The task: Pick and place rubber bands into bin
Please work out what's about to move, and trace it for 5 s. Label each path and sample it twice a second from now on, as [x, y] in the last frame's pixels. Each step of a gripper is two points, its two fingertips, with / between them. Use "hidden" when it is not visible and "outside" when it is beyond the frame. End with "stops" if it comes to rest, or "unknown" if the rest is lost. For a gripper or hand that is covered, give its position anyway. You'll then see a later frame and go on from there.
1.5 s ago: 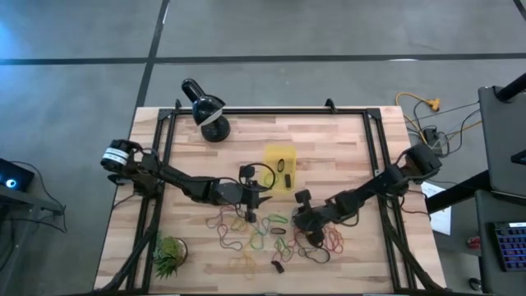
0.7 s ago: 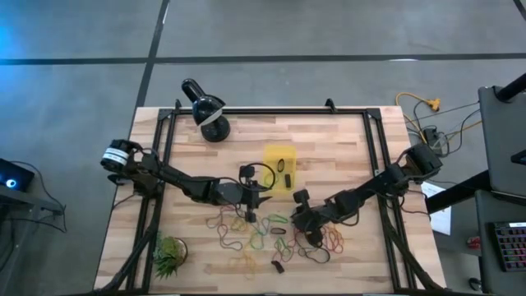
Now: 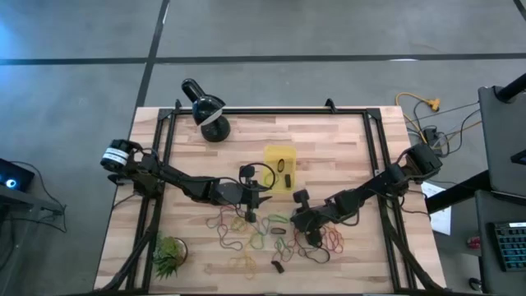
thin green rubber band: [293, 215] [291, 201] [288, 187] [284, 163] [279, 167] [278, 171] stops
black rubber band: [278, 231] [278, 231] [278, 231] [278, 231] [278, 231] [278, 231] [278, 231] [278, 231] [278, 231] [278, 226] [282, 209]
robot's left gripper: [271, 189]/[271, 195] [270, 189]/[271, 195] [269, 189]/[270, 195] [269, 190]/[269, 195] [269, 190]/[269, 195] [268, 191]/[268, 197] [262, 217]/[260, 223] [273, 228]/[271, 234] [278, 232]/[276, 237] [274, 228]/[273, 231] [279, 217]/[279, 217]
robot's right gripper: [290, 219]/[290, 219] [285, 216]/[285, 216] [287, 184]/[287, 184] [285, 160]/[285, 160] [279, 165]/[279, 165] [279, 165]/[280, 160] [292, 195]/[291, 191] [299, 203]/[299, 200] [302, 201]/[302, 198] stops

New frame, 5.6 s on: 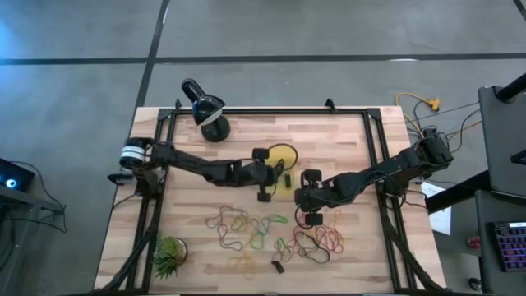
black rubber band: [280, 169] [275, 177] stops
bright green rubber band: [278, 219] [278, 219] [278, 219] [278, 219] [278, 219] [278, 217] [279, 211] [280, 204] [279, 183] [279, 170] [281, 172]
robot's left gripper: [279, 172]/[279, 172] [278, 170]/[278, 175] [271, 177]/[271, 183] [264, 201]/[263, 208] [259, 206]/[258, 212] [258, 206]/[257, 212] [258, 207]/[257, 213] [258, 207]/[257, 213] [257, 210]/[256, 216] [255, 216]/[253, 222] [251, 216]/[249, 221]
robot's right gripper: [301, 199]/[301, 197] [300, 200]/[300, 197] [301, 214]/[301, 211] [288, 227]/[287, 224] [287, 224]/[286, 222] [284, 224]/[283, 221] [284, 221]/[284, 220] [284, 213]/[284, 213] [283, 180]/[283, 180] [283, 168]/[283, 166] [282, 178]/[282, 171]

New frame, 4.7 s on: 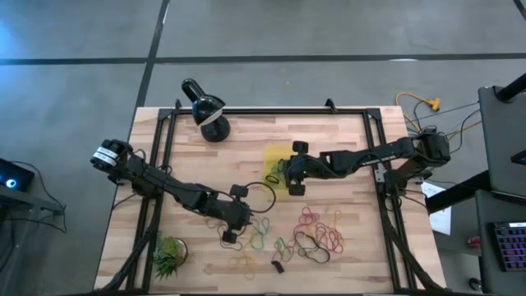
robot's right gripper: [283, 170]/[283, 165] [282, 186]/[281, 180] [281, 193]/[281, 187] stops

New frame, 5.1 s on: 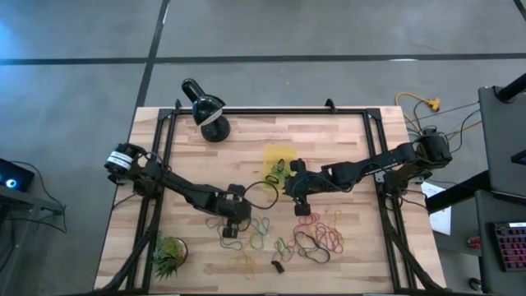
robot's left gripper: [246, 215]/[246, 216] [247, 214]/[247, 214] [244, 216]/[244, 218] [245, 214]/[244, 219] [246, 213]/[245, 218] [245, 212]/[245, 216] [246, 208]/[246, 213] [244, 209]/[244, 213] [244, 212]/[244, 213] [246, 208]/[246, 208] [253, 206]/[253, 206]

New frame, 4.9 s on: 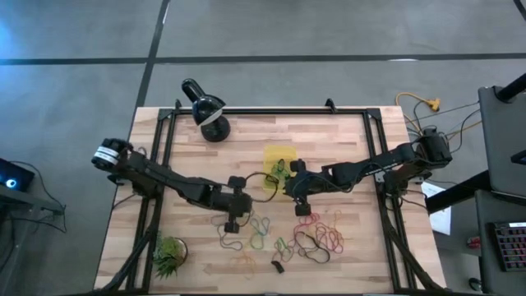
light green rubber band: [242, 215] [245, 213] [248, 211] [252, 206] [264, 190] [275, 174] stops
red rubber band: [226, 215] [231, 216] [236, 217] [240, 217] stops
robot's left gripper: [251, 207]/[251, 207] [247, 210]/[247, 210] [231, 213]/[231, 213] [258, 192]/[258, 192] [269, 165]/[269, 165] [275, 167]/[275, 168] [275, 165]/[275, 170] [264, 192]/[263, 198] [263, 199]/[262, 205] stops
robot's right gripper: [284, 193]/[283, 190] [284, 193]/[283, 190] [284, 193]/[283, 190] [284, 193]/[283, 190] [289, 192]/[288, 189] [300, 192]/[300, 189] [301, 192]/[301, 189] [308, 210]/[307, 207] [310, 218]/[310, 215] [309, 213]/[309, 211] [307, 209]/[307, 209]

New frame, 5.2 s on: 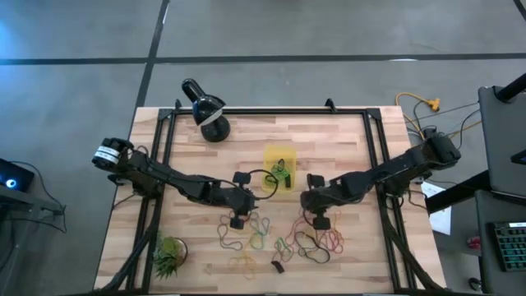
red rubber band: [239, 220] [239, 220] [239, 220] [239, 220] [239, 220] [239, 220] [239, 220] [239, 220] [239, 220] [241, 220] [248, 209]
robot's left gripper: [258, 200]/[258, 205] [259, 200]/[258, 205] [261, 200]/[260, 205] [260, 200]/[260, 205] [260, 200]/[260, 205] [257, 201]/[256, 206] [245, 205]/[244, 210] [244, 207]/[243, 212] [246, 207]/[245, 212] [246, 208]/[246, 209] [256, 196]/[256, 196]
robot's right gripper: [305, 207]/[305, 207] [305, 199]/[305, 199] [293, 172]/[293, 172] [284, 161]/[284, 161] [281, 169]/[282, 167] [282, 171]/[283, 165] [284, 179]/[284, 173] [284, 188]/[284, 183] [284, 188]/[284, 184] [284, 188]/[284, 184] [289, 187]/[289, 184]

